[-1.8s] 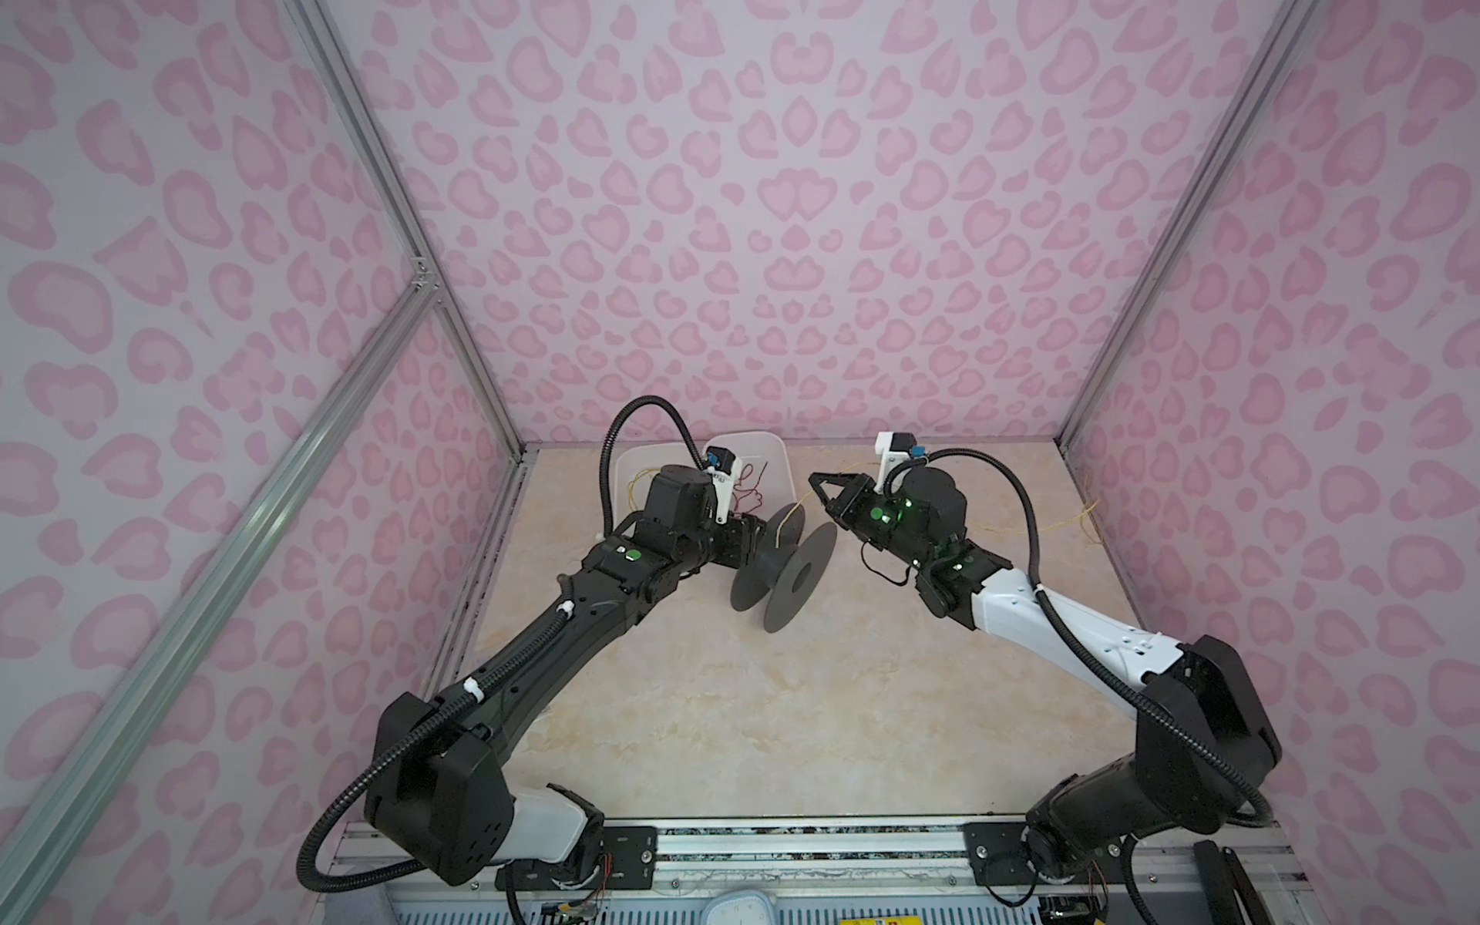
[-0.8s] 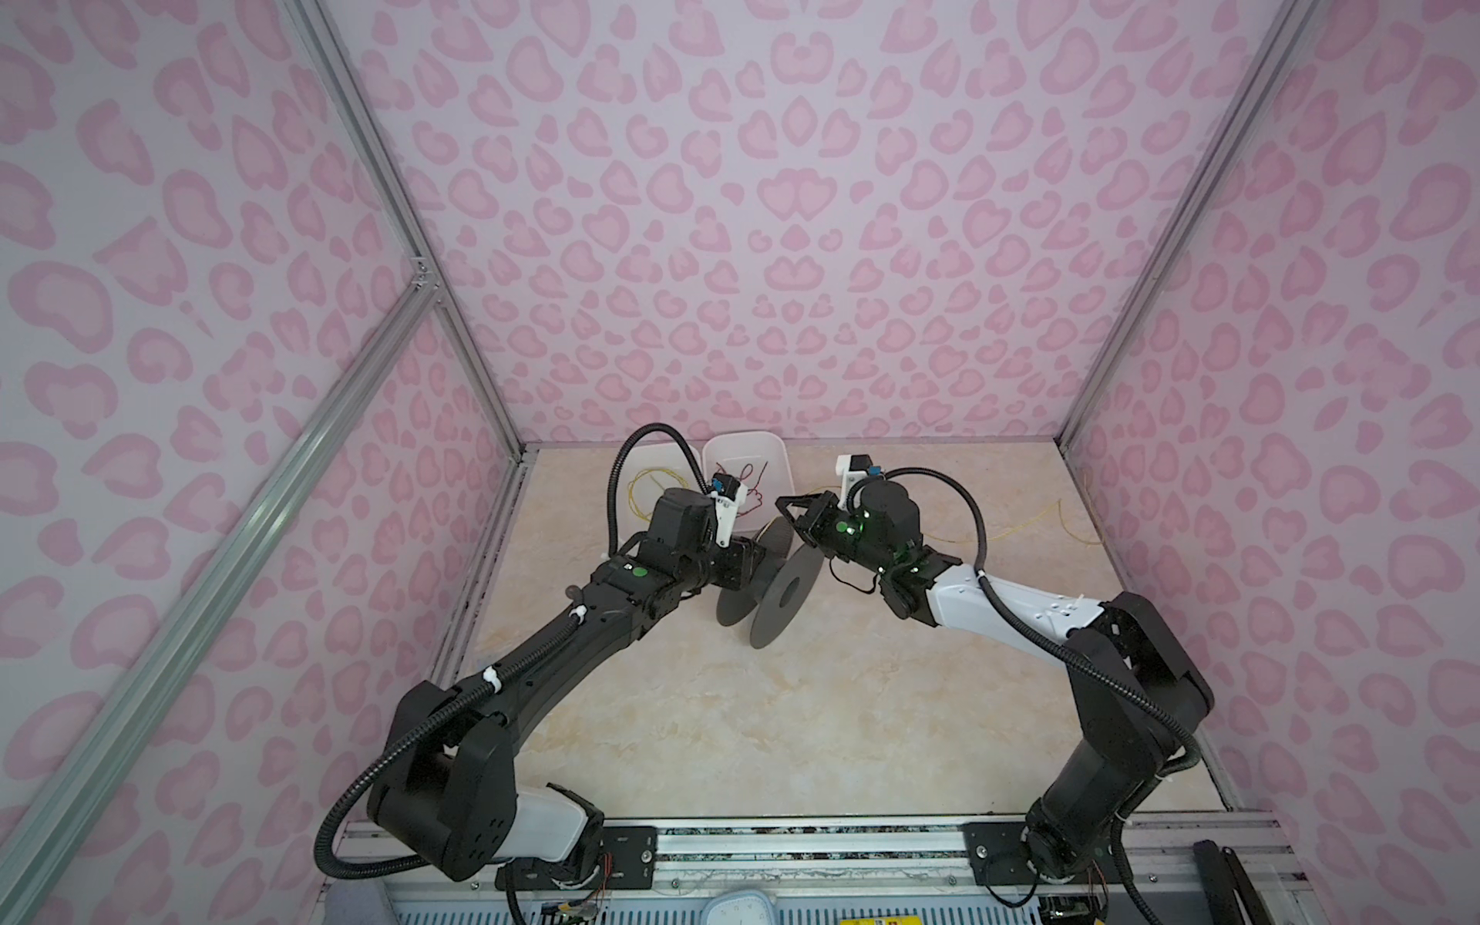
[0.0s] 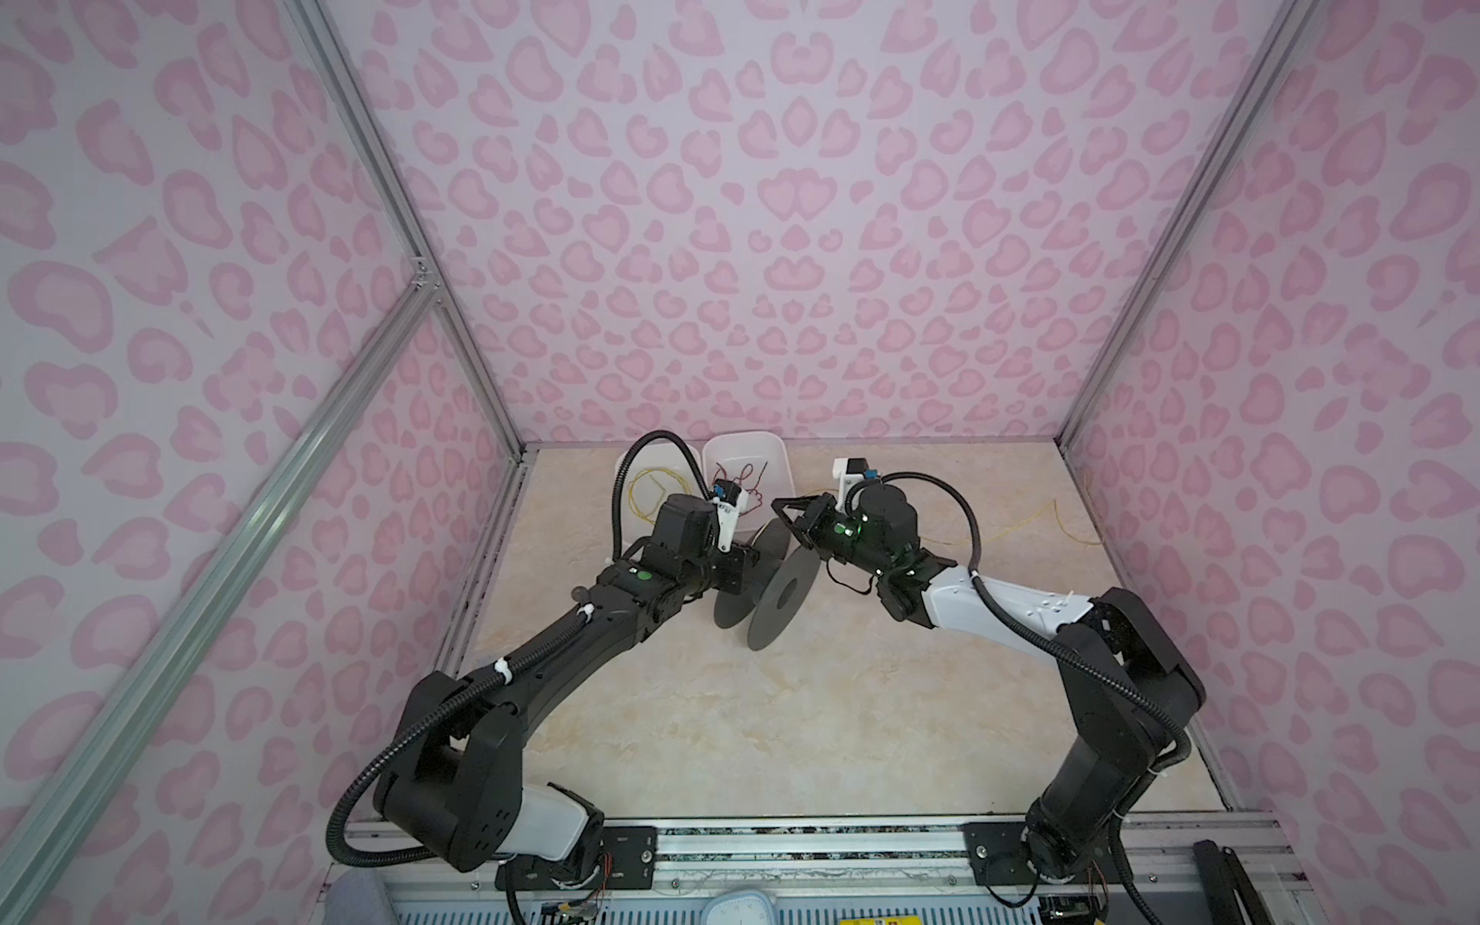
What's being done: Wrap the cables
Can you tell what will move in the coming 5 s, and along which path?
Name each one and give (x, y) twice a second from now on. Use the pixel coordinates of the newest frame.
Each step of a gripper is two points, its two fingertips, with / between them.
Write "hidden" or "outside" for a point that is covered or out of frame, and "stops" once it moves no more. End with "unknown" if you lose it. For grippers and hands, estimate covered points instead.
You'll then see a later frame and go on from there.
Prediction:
dark grey spool: (765, 585) (775, 585) (759, 585) (717, 587) (706, 598) (705, 599) (705, 601) (705, 601) (705, 604) (703, 604) (703, 559)
thin yellow cable: (930, 513) (930, 516) (917, 514) (890, 513) (871, 511) (867, 511) (865, 511) stops
robot's left gripper: (749, 552)/(760, 555) (753, 553)/(755, 553) (739, 553)/(742, 554) (692, 554)/(695, 554) (680, 568)/(684, 568) (679, 567)/(682, 567) (680, 570)/(684, 570) (679, 570)/(683, 570) (678, 571)/(681, 572) (676, 570)/(679, 571) (673, 530)/(676, 530)
robot's right gripper: (773, 503)/(773, 504) (773, 502)/(773, 503) (778, 493)/(783, 503) (828, 534)/(842, 551) (951, 529)/(967, 556) (1023, 503)/(1031, 533) (985, 481)/(986, 502) (985, 470)/(984, 485) (986, 469)/(986, 470) (987, 468)/(986, 469) (984, 487)/(984, 488)

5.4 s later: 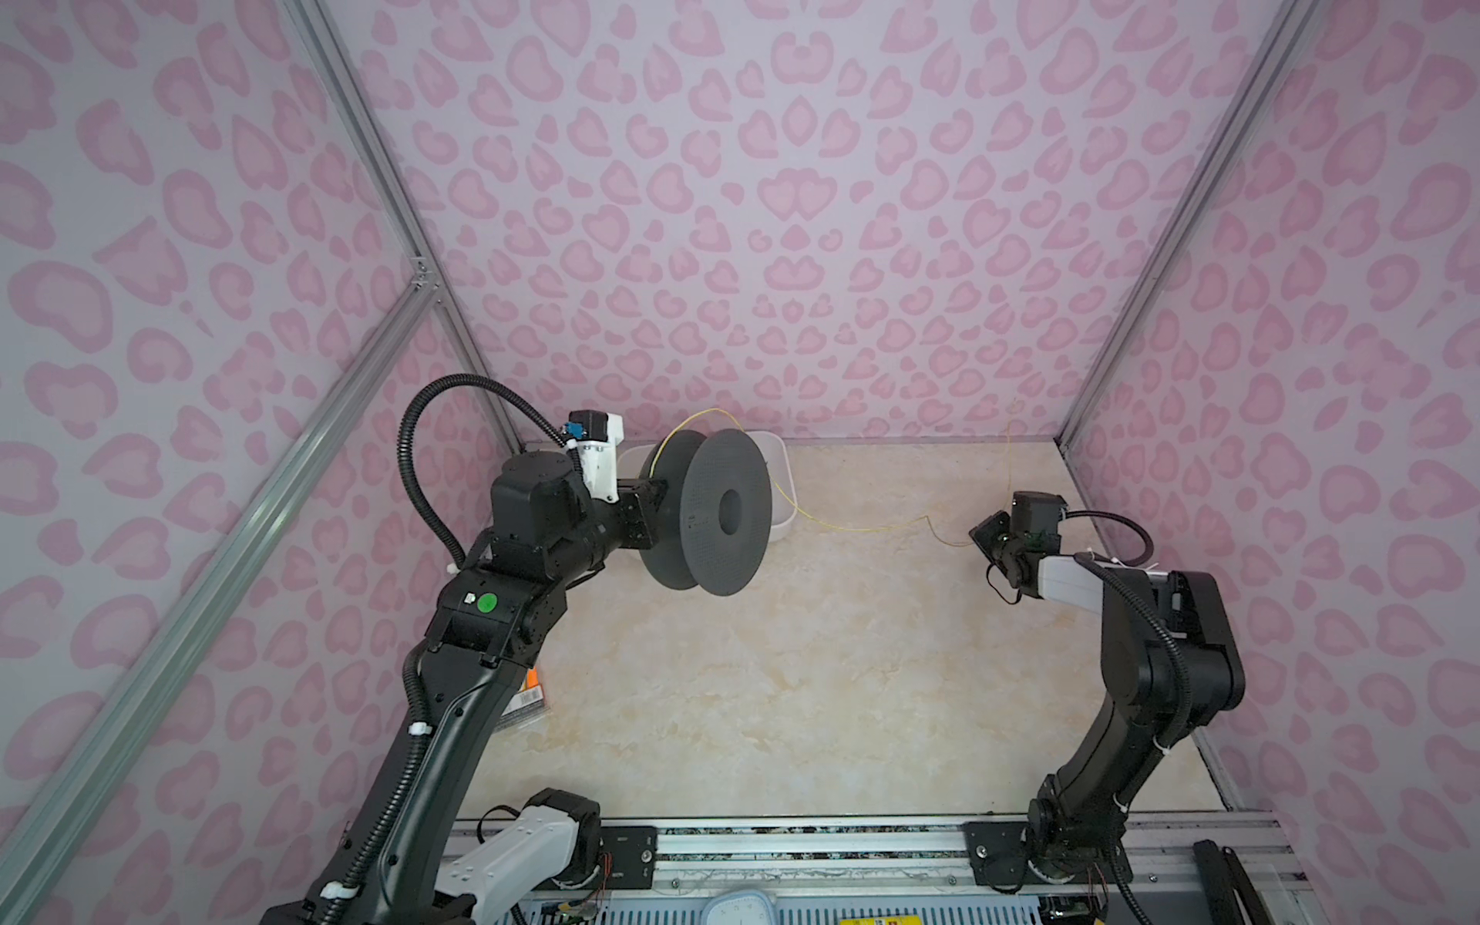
dark grey spool: (705, 511) (708, 462) (684, 419) (660, 435) (646, 455) (671, 465) (708, 518) (745, 590) (758, 620) (763, 615) (760, 590)
thin yellow cable: (837, 499) (837, 506) (822, 509) (850, 496) (874, 479) (883, 430) (913, 358) (960, 395) (971, 430) (948, 481) (918, 496)
robot's left gripper: (662, 482)/(665, 482) (658, 441)/(661, 441) (637, 407)/(639, 405) (618, 426)/(621, 424) (609, 439)/(612, 438) (641, 444)/(645, 443) (686, 486)/(689, 487) (731, 553)/(735, 555) (740, 586)/(744, 588) (737, 587)/(740, 589) (723, 560)/(727, 562)
robot's right gripper: (986, 532)/(986, 533) (969, 553)/(970, 553) (951, 587)/(952, 587) (975, 534)/(976, 534) (973, 514)/(974, 514) (970, 416)/(971, 416) (998, 308)/(999, 308) (1062, 314)/(1063, 314) (1080, 349)/(1080, 350) (1062, 409)/(1063, 410) (1044, 462)/(1045, 463)

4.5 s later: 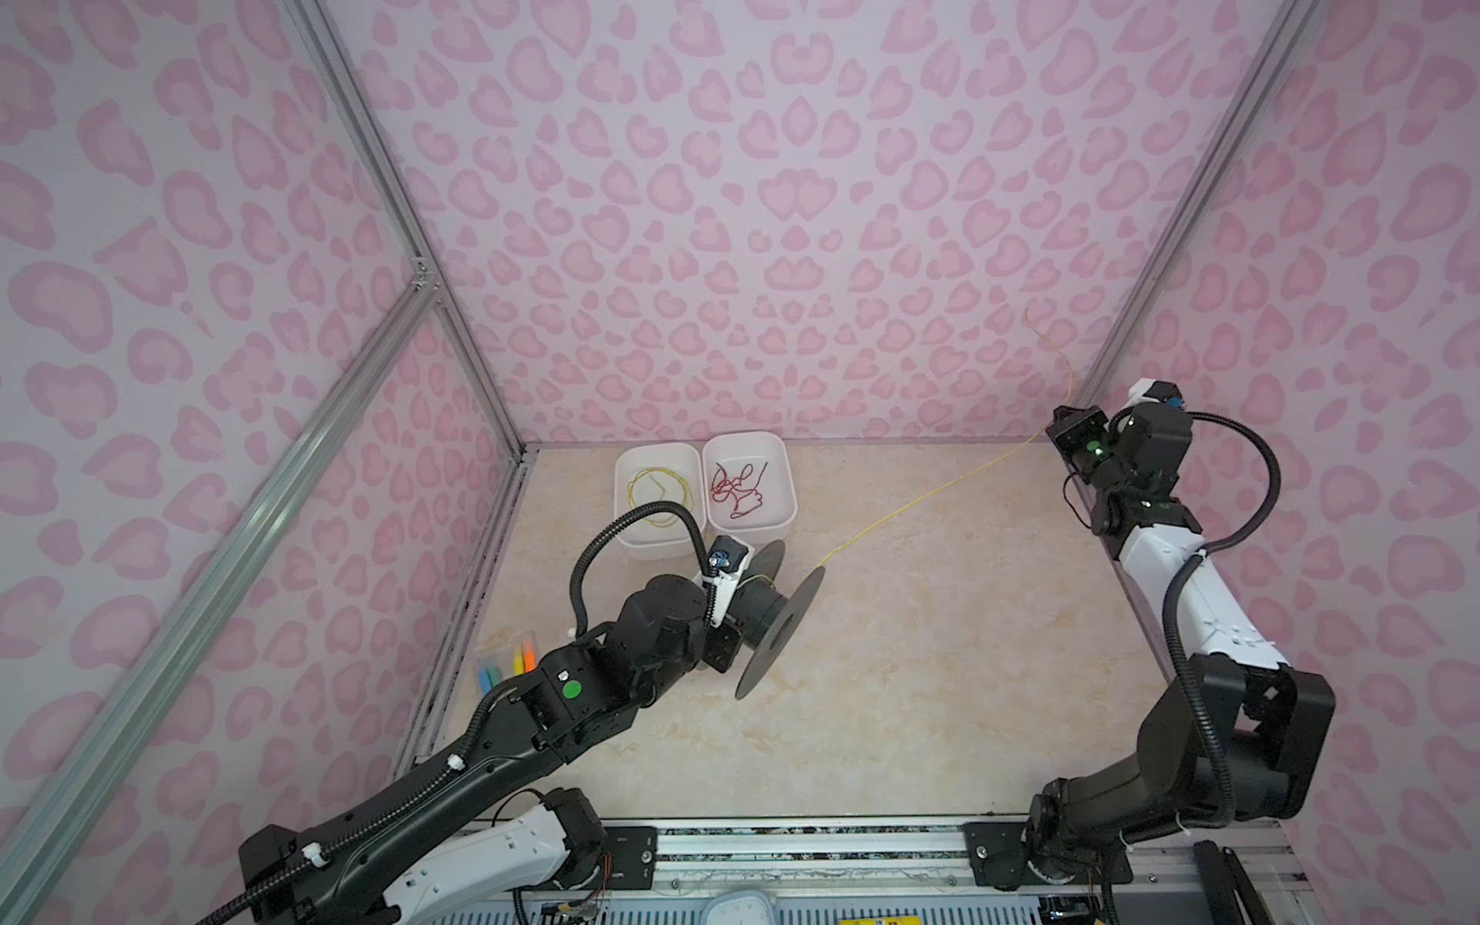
dark grey spool: (763, 615) (760, 590) (765, 545) (760, 482) (741, 435) (724, 418) (733, 434) (751, 465) (767, 496) (778, 519) (782, 534)
thin yellow cable: (948, 481) (918, 496) (902, 498) (875, 511) (855, 509) (823, 512) (815, 507) (824, 493) (840, 465) (853, 440) (865, 435)
robot's left gripper: (737, 587)/(740, 589) (723, 560)/(727, 562) (730, 509)/(733, 511) (717, 451)/(720, 452) (699, 421)/(702, 420) (682, 411)/(685, 410) (690, 423)/(693, 421) (724, 449)/(727, 448) (735, 467)/(739, 467) (759, 502)/(762, 502) (763, 503)/(766, 504)
robot's right gripper: (1062, 409)/(1063, 410) (1044, 462)/(1045, 463) (1029, 508)/(1030, 508) (975, 538)/(975, 539) (941, 546)/(942, 546) (882, 546)/(883, 546) (828, 541)/(829, 541) (853, 496)/(854, 495) (842, 478)/(843, 478) (869, 421)/(870, 421) (883, 414)/(884, 415)

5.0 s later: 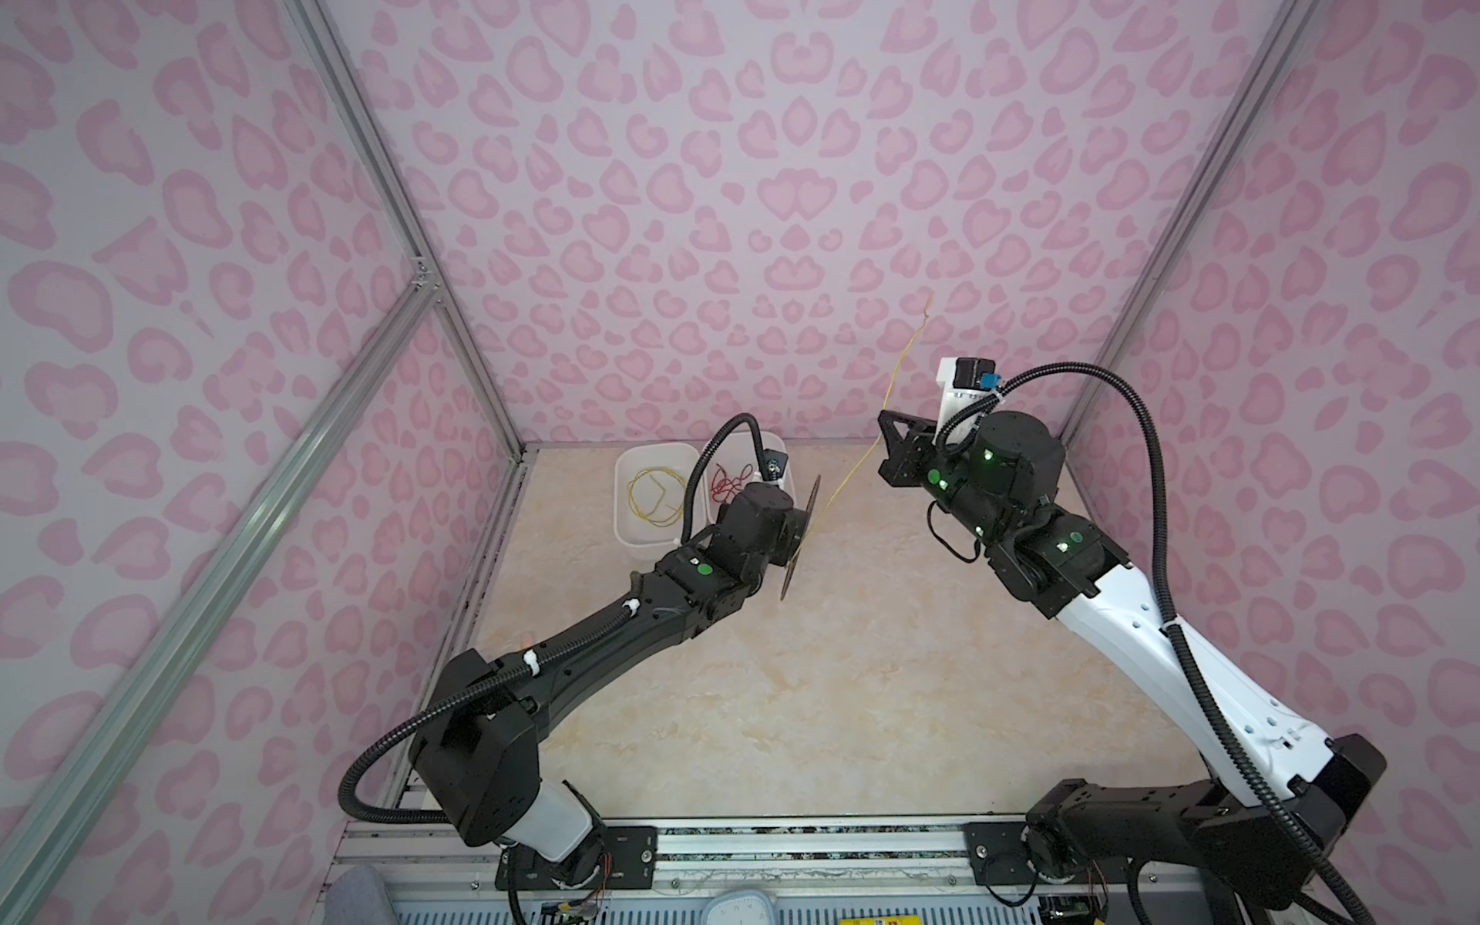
dark grey spool: (782, 534) (788, 548) (790, 568) (779, 594) (784, 536) (763, 513) (752, 510) stops
thin yellow cable: (865, 435) (869, 445) (870, 487) (802, 775) (821, 701) (809, 675) (809, 661) (808, 654) (809, 649) (828, 610) (873, 527)
robot's left gripper: (763, 503)/(766, 504) (765, 522)/(768, 524) (775, 536)/(778, 538) (769, 563)/(772, 566) (769, 504)/(772, 506) (744, 494)/(747, 495) (733, 494)/(736, 495) (732, 497)/(736, 498) (731, 498)/(735, 499) (722, 496)/(725, 497) (722, 489)/(725, 490)
robot's right gripper: (883, 414)/(884, 415) (901, 388)/(902, 389) (910, 399)/(911, 399) (926, 421)/(927, 421) (950, 434)/(951, 434) (971, 556)/(992, 576) (965, 642)/(980, 672) (931, 660)/(942, 689) (913, 645)/(916, 655) (932, 593)/(932, 594) (972, 464)/(973, 464)

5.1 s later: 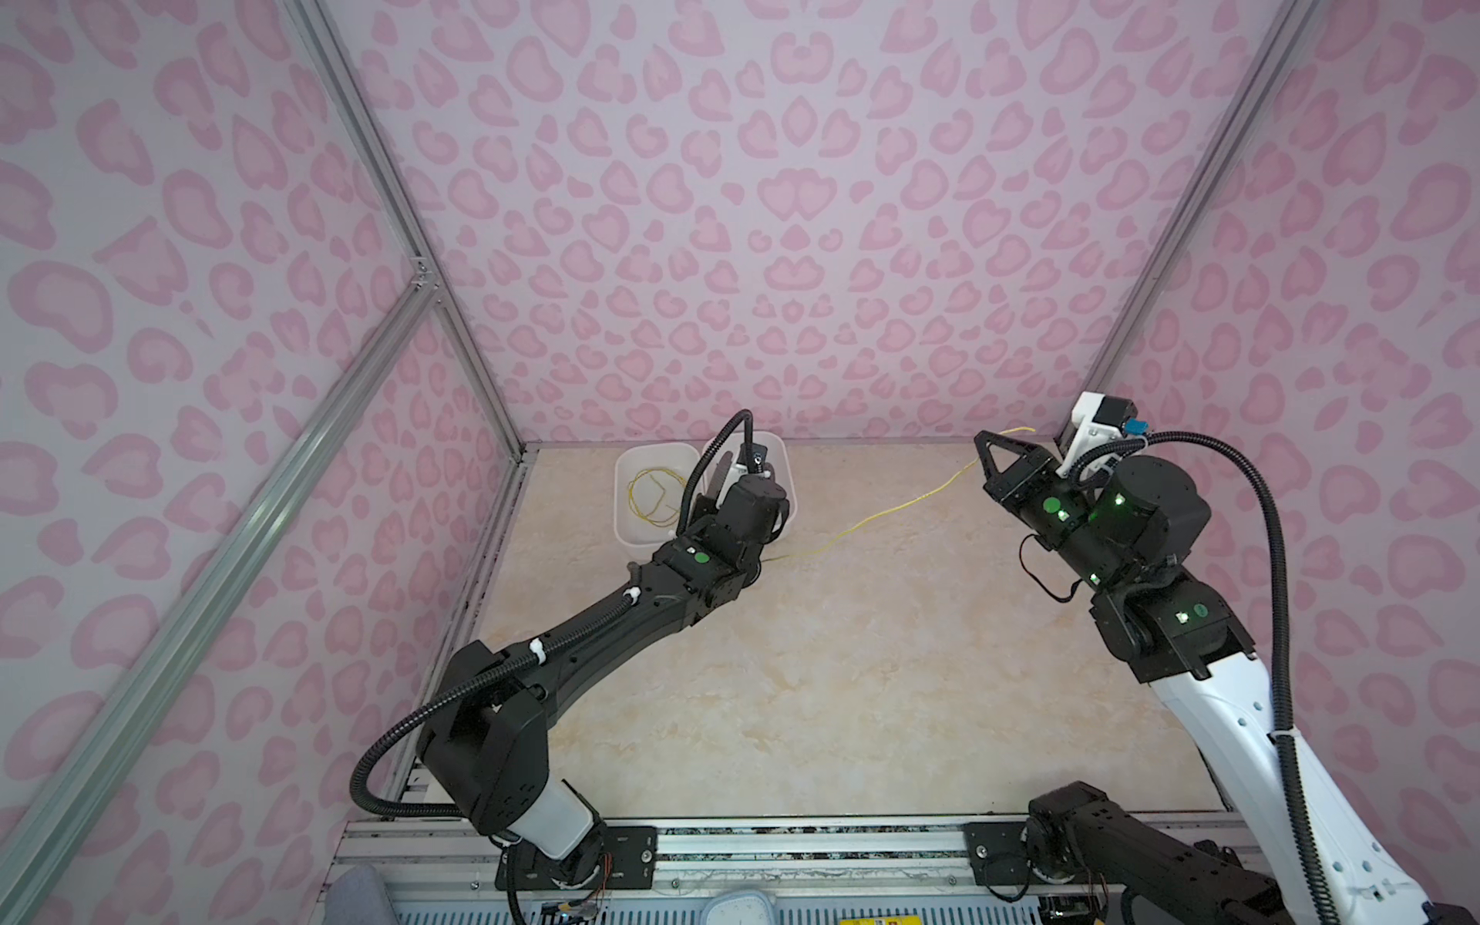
dark grey spool: (745, 513) (760, 548) (776, 587) (777, 580) (797, 544) (776, 492) (744, 436) (727, 410) (740, 439) (775, 489) (800, 530)
thin yellow cable: (883, 509) (909, 422) (913, 454) (889, 501) (876, 522) (844, 513) (806, 499) (784, 490) (782, 488) (808, 491) (832, 494)
robot's left gripper: (722, 493)/(725, 494) (741, 523)/(745, 524) (766, 564)/(769, 567) (770, 561)/(773, 564) (767, 507)/(770, 509) (738, 435)/(741, 436) (692, 397)/(696, 396) (682, 397)/(685, 395) (707, 419)/(711, 418) (756, 461)/(759, 461) (778, 506)/(781, 507)
robot's right gripper: (980, 436)/(981, 436) (1008, 323)/(1008, 324) (1029, 317)/(1029, 318) (1008, 414)/(1008, 415) (978, 511)/(978, 511) (936, 545)/(936, 546) (873, 562)/(874, 562) (861, 558)/(863, 558) (820, 510)/(821, 510) (820, 453)/(821, 453) (872, 414)/(873, 413)

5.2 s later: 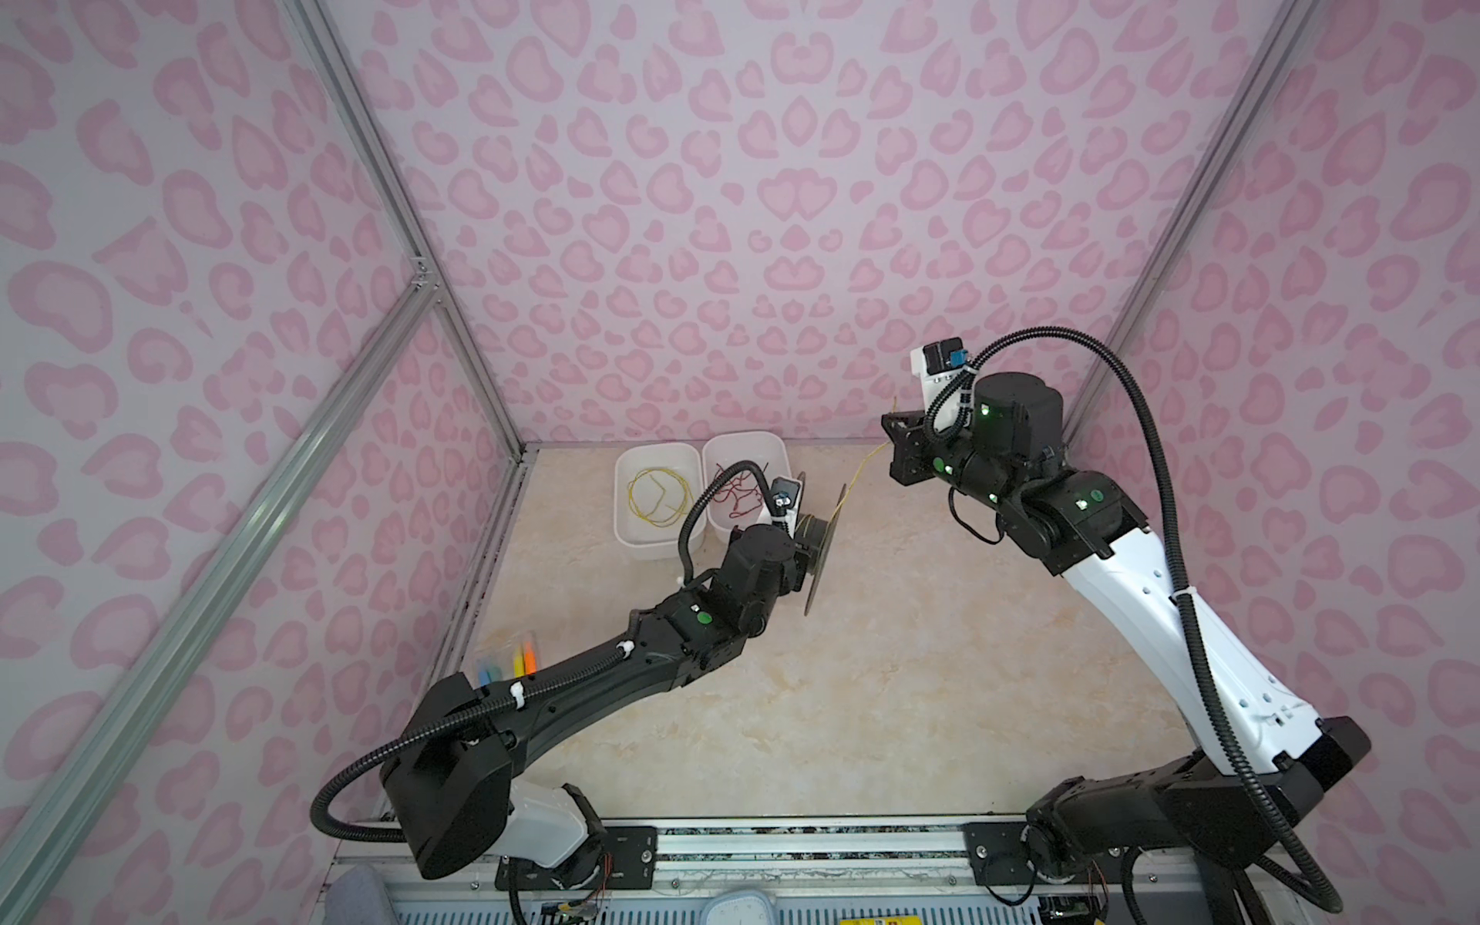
dark grey spool: (807, 543) (830, 550) (838, 544) (826, 554) (816, 549) (805, 535) (793, 524) (787, 526) (789, 529) stops
thin yellow cable: (842, 495) (863, 504) (862, 505) (845, 524) (831, 530) (813, 523) (795, 516) (788, 522) (785, 526) stops
robot's left gripper: (781, 521)/(785, 522) (805, 543)/(808, 544) (802, 560)/(805, 562) (800, 566)/(803, 569) (788, 546)/(792, 549) (774, 511)/(778, 512) (765, 495)/(768, 496) (757, 493)/(760, 494) (759, 479)/(762, 479) (758, 474)/(761, 474) (757, 506)/(760, 506)
robot's right gripper: (888, 416)/(889, 416) (910, 414)/(910, 414) (904, 420)/(904, 421) (887, 448)/(887, 449) (878, 464)/(879, 464) (864, 474)/(864, 474) (846, 494)/(846, 494) (840, 517)/(840, 518) (825, 537)/(825, 537) (821, 541)/(822, 541) (852, 508)/(854, 512)

